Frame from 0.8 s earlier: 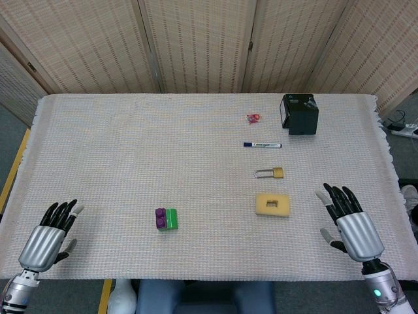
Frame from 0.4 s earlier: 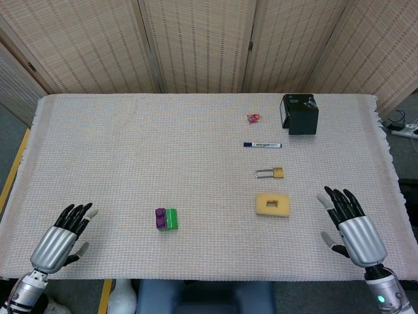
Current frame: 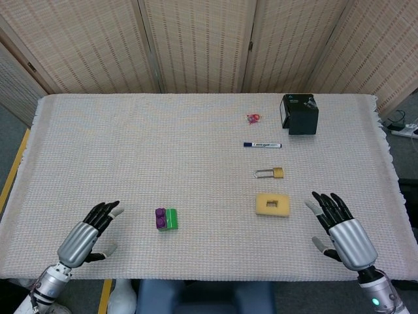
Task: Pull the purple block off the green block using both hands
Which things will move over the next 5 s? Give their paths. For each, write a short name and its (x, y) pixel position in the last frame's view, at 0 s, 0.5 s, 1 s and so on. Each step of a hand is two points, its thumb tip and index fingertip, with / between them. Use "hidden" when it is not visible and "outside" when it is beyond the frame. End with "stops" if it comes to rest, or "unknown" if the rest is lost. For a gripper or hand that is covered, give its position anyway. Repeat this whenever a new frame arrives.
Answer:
purple block: (161, 218) (161, 218) (161, 218) (161, 216) (161, 215) (159, 213) (155, 210) (153, 210) (162, 209) (170, 211) (176, 213)
green block: (169, 220) (169, 220) (169, 220) (169, 217) (169, 217) (168, 215) (165, 211) (164, 209) (173, 209) (182, 210) (189, 213)
left robot hand: (116, 245)/(123, 209) (143, 238)/(148, 200) (158, 234)/(163, 200) (159, 227)/(161, 198) (159, 225)/(161, 201) (159, 224)/(160, 202) (155, 222)/(156, 199) (154, 222)/(153, 198) (163, 222)/(162, 198) (170, 224)/(170, 198) (177, 226)/(177, 200)
right robot hand: (313, 238)/(306, 201) (312, 235)/(305, 198) (312, 234)/(305, 197) (314, 230)/(309, 193) (314, 230)/(309, 193) (313, 231)/(307, 194) (310, 231)/(302, 194) (300, 228)/(291, 191) (253, 229)/(243, 192) (221, 222)/(214, 184) (208, 226)/(202, 188)

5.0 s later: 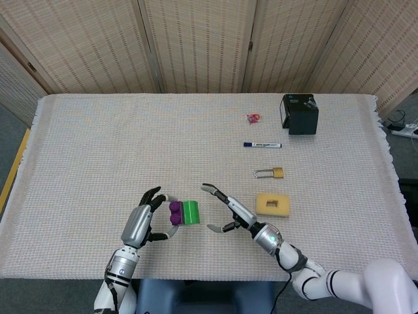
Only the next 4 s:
purple block: (176, 213) (186, 217) (190, 218) (188, 215) (182, 209) (151, 203) (155, 208) (159, 211) (167, 218)
green block: (189, 213) (197, 216) (200, 217) (201, 217) (209, 213) (242, 205) (262, 218) (253, 222) (249, 218)
left robot hand: (177, 226)/(177, 200) (187, 229)/(186, 203) (191, 231)/(192, 205) (189, 228)/(189, 200) (183, 222)/(182, 196) (152, 215)/(151, 190) (154, 220)/(155, 196) (155, 222)/(158, 194) (143, 230)/(146, 193)
right robot hand: (208, 226)/(202, 188) (200, 229)/(195, 190) (195, 232)/(194, 203) (198, 230)/(196, 202) (208, 226)/(202, 201) (248, 217)/(234, 192) (271, 228)/(255, 206) (275, 233)/(258, 203) (289, 231)/(274, 195)

